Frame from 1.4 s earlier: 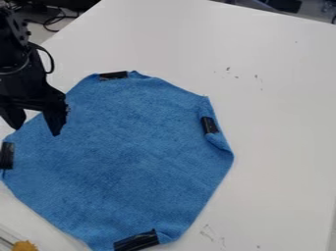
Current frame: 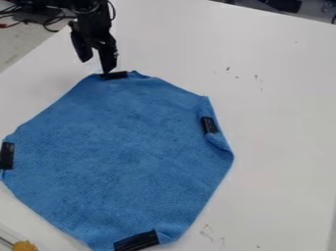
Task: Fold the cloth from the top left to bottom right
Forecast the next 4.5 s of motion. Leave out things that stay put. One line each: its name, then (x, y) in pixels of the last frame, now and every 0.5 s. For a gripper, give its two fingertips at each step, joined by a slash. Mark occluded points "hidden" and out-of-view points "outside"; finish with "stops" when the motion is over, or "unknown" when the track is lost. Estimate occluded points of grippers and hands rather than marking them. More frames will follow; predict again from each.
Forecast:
blue cloth with black tape: (119, 158) (118, 155) (117, 152) (117, 148) (116, 143) (116, 137) (115, 143) (119, 158) (121, 162) (122, 164)
black robot gripper: (85, 62)/(107, 73) (90, 66)/(107, 75) (96, 71)/(107, 76) (102, 75)/(108, 78) (101, 67)/(106, 69) (99, 56)/(103, 58) (81, 73)/(86, 75) (66, 120)/(72, 122) (56, 131)/(75, 137) (47, 128)/(83, 141)

